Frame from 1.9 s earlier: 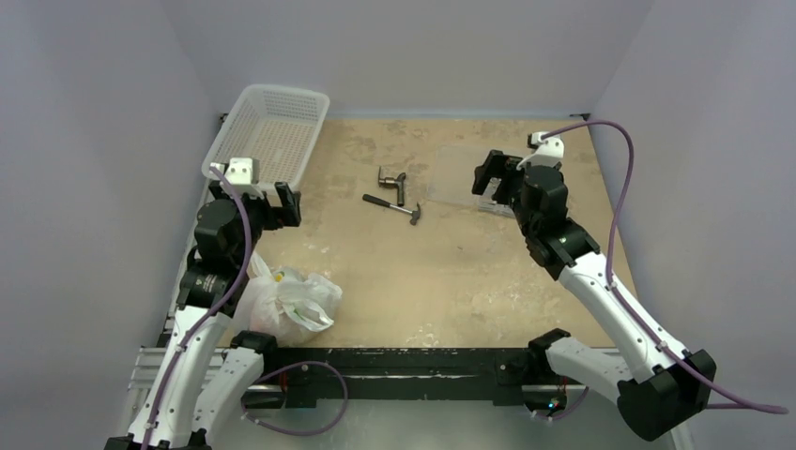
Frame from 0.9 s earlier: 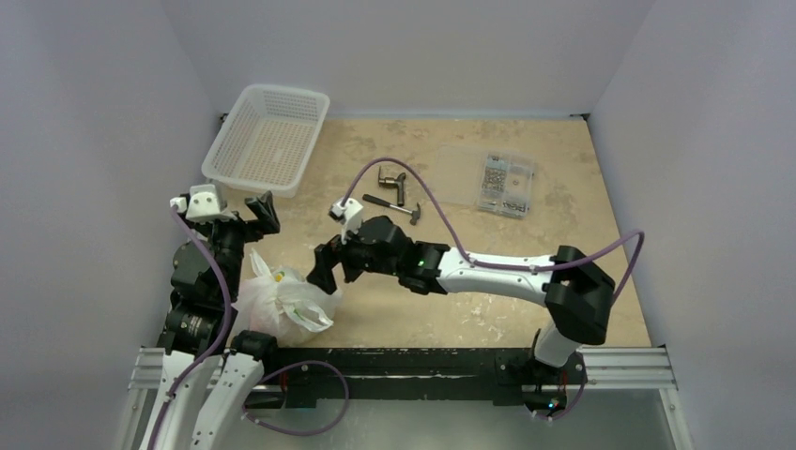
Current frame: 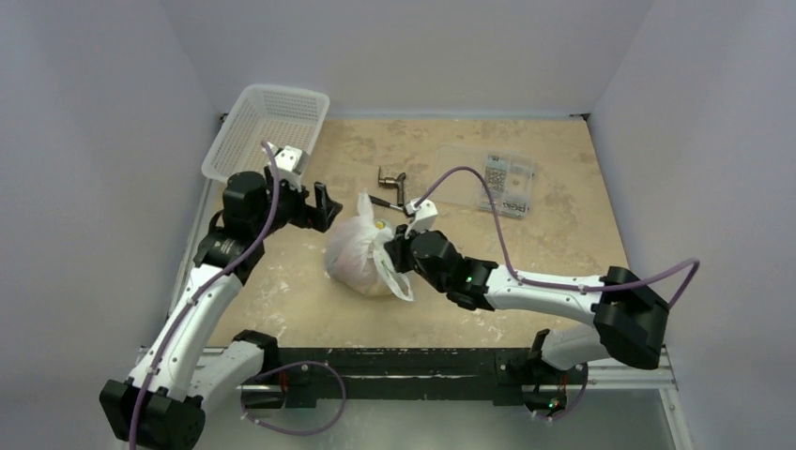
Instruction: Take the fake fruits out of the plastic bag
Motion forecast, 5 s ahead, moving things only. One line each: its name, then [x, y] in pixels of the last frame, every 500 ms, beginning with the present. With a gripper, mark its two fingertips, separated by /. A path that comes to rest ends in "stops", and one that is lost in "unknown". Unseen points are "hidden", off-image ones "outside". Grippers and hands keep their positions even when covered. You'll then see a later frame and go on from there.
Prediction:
robot's left gripper: [309, 193]/[341, 205] [361, 230]/[379, 245] [361, 230]/[377, 240] [354, 222]/[354, 222] [352, 215]/[353, 215] [353, 216]/[354, 216] [346, 214]/[347, 215] [322, 199]/[347, 208] [339, 206]/[367, 223] [315, 197]/[316, 198] [327, 197]/[328, 198]
robot's right gripper: [384, 245]/[386, 245] [391, 245]/[393, 244] [391, 248]/[392, 247] [415, 263]/[416, 263] [394, 249]/[415, 239] [371, 247]/[384, 236] [395, 245]/[397, 244] [395, 245]/[396, 244] [384, 251]/[386, 250] [408, 248]/[409, 247] [384, 235]/[414, 224]

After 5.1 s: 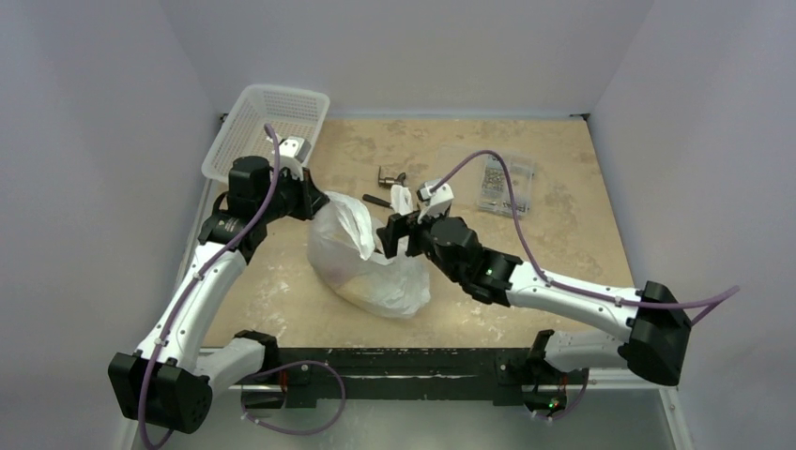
white plastic bag: [367, 257] [367, 257] [363, 255] [362, 250] [363, 251] [363, 251] [366, 250] [385, 216] [413, 215] [408, 221] [400, 220]
yellow fake fruit: [356, 288] [356, 288] hidden [359, 284] [359, 285] [360, 285] [362, 282] [408, 248] [428, 243] [408, 260] [408, 260]
robot's left gripper: [328, 198]/[329, 198] [328, 198]/[329, 198] [324, 197]/[325, 197] [304, 191]/[336, 210] [323, 201]/[353, 235] [347, 214]/[381, 244] [305, 207]/[306, 207] [246, 153]/[270, 156] [339, 204]/[373, 231] [320, 194]/[361, 212] [334, 206]/[335, 207]
robot's right gripper: [378, 229]/[413, 217] [387, 220]/[423, 213] [382, 218]/[384, 218] [376, 193]/[377, 192] [370, 195]/[371, 195] [370, 196]/[371, 195] [378, 189]/[379, 188] [390, 127]/[392, 126] [382, 144]/[384, 143] stops

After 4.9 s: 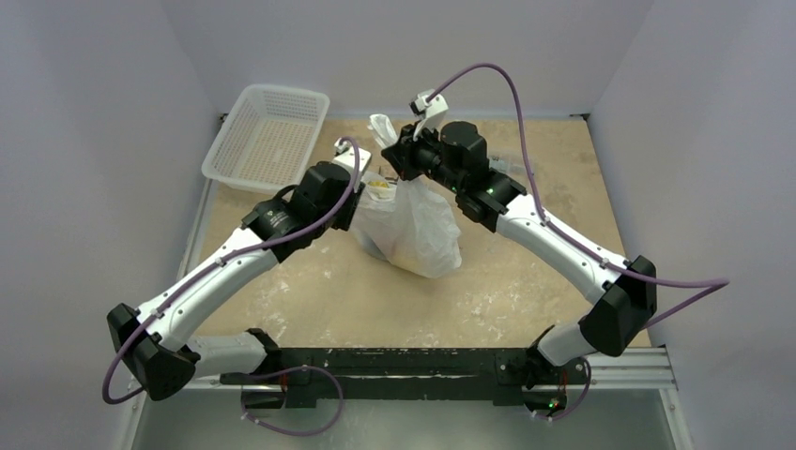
white plastic bag: [408, 221] [350, 209] [364, 223] [371, 224] [372, 224] [372, 226] [371, 221] [371, 222] [371, 228] stops
yellow fake fruit: [408, 260] hidden hidden hidden hidden [373, 234] [376, 232] [382, 225] [370, 226] [367, 226] [376, 224]
robot's left gripper: [338, 202]/[350, 207] [256, 189]/[258, 190] [342, 285]/[343, 285] [355, 274]/[356, 274] [355, 275]/[355, 275] [337, 278]/[357, 282] [351, 205]/[380, 224] [354, 211]/[355, 211] [308, 199]/[328, 201] [320, 214]/[345, 225] [382, 245]/[399, 255]
robot's right gripper: [383, 151]/[385, 150] [373, 94]/[375, 93] [382, 160]/[392, 157] [424, 177]/[465, 175] [395, 226]/[429, 229] [401, 243]/[402, 243] [400, 240]/[401, 241] [406, 252]/[407, 252] [413, 280]/[415, 280] [400, 258]/[432, 249] [396, 209]/[428, 202]

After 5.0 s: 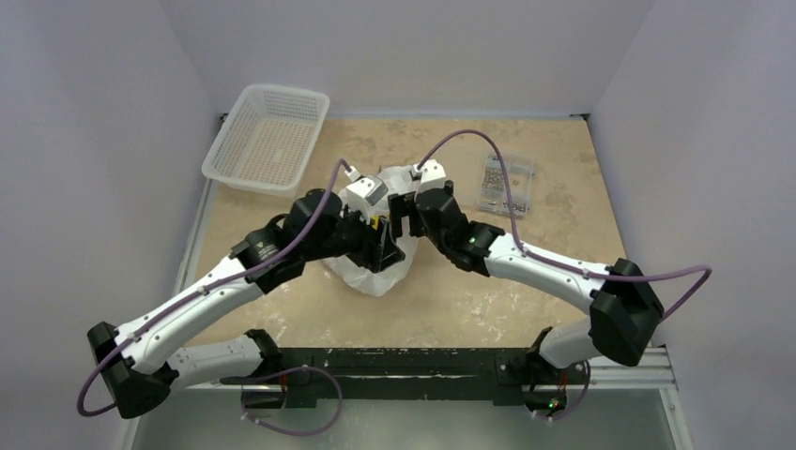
dark brown fake fruit: hidden [386, 237] [386, 246] [386, 249] [386, 250] hidden hidden [376, 248] [347, 230] [319, 203] [291, 176]
red fake fruit: hidden [399, 220] hidden [392, 242] [392, 244] hidden hidden [390, 250] [385, 249] stops
yellow fake fruit: [376, 224] [375, 226] [373, 240] hidden hidden hidden hidden hidden [372, 242] stops
green fake grapes: hidden [356, 231] hidden hidden hidden hidden hidden hidden [356, 253] [354, 251] [352, 248]
robot's left gripper: [387, 242]/[403, 254] [332, 280]/[353, 279] [349, 294]/[371, 294] [364, 255]/[386, 263] [383, 248]/[394, 251] [375, 247]/[394, 250] [378, 247]/[397, 250] [374, 253]/[393, 258] [318, 222]/[339, 225] [266, 174]/[287, 165] [262, 157]/[279, 147]
robot's right gripper: [392, 215]/[428, 205] [401, 205]/[425, 205] [397, 252]/[417, 249] [411, 251]/[413, 251] [409, 251]/[410, 251] [408, 253]/[409, 253] [408, 256]/[409, 256] [410, 259]/[412, 259] [412, 260]/[414, 259] [409, 261]/[410, 260] [404, 263]/[406, 263]

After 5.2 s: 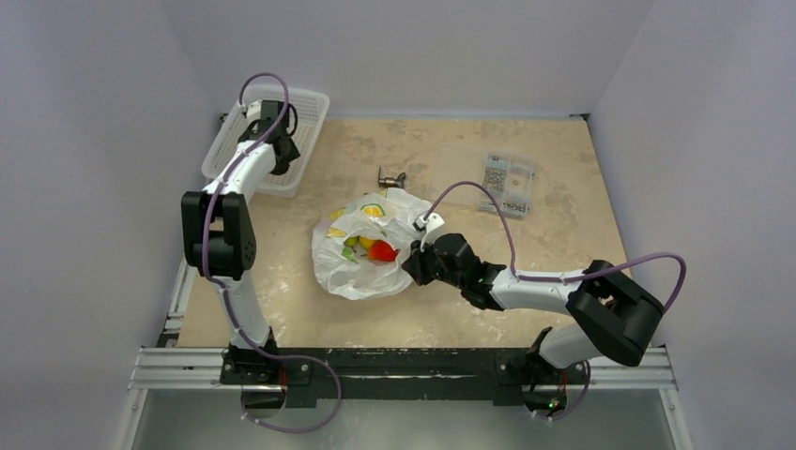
dark brown fake fruit: [280, 165] [279, 177] hidden [241, 172] [243, 172] [243, 172] [243, 172] [243, 172] hidden hidden hidden
red fake fruit: [382, 251] [382, 251] [382, 251] [382, 250] [384, 251] hidden hidden [384, 244] [358, 215] [315, 168] [285, 142]
robot's left gripper: [269, 167]/[286, 158] [262, 179]/[293, 161] [297, 189]/[325, 177] [368, 253]/[388, 259] [382, 250]/[392, 252] [376, 243]/[394, 244] [379, 244]/[397, 244] [375, 240]/[391, 240] [370, 239]/[383, 240] [312, 182]/[326, 180] [268, 146]/[280, 136]

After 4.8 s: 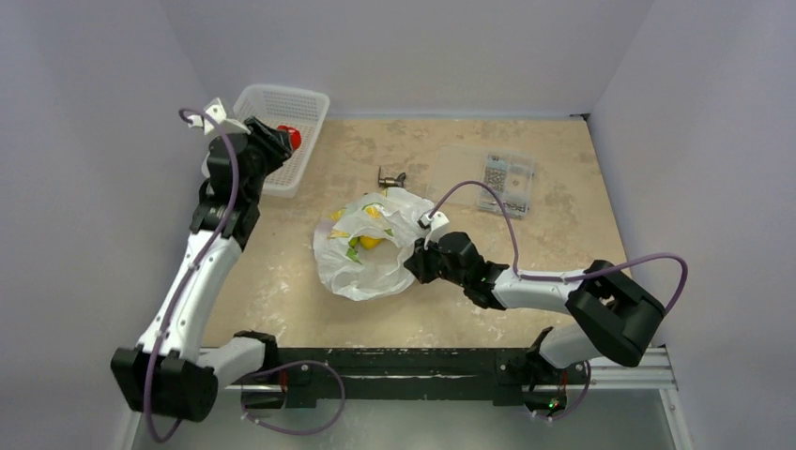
red fake fruit: [287, 138] [282, 149] [276, 160] [282, 163] [287, 165] stops
robot's left gripper: [273, 142]/[286, 133] [268, 144]/[280, 136] [266, 158]/[278, 149] [261, 165]/[286, 146] [344, 230]/[365, 232] [380, 258]/[389, 264] [384, 246]/[387, 248] [374, 226]/[384, 229] [371, 221]/[396, 230] [373, 229]/[392, 236] [362, 245]/[380, 251]

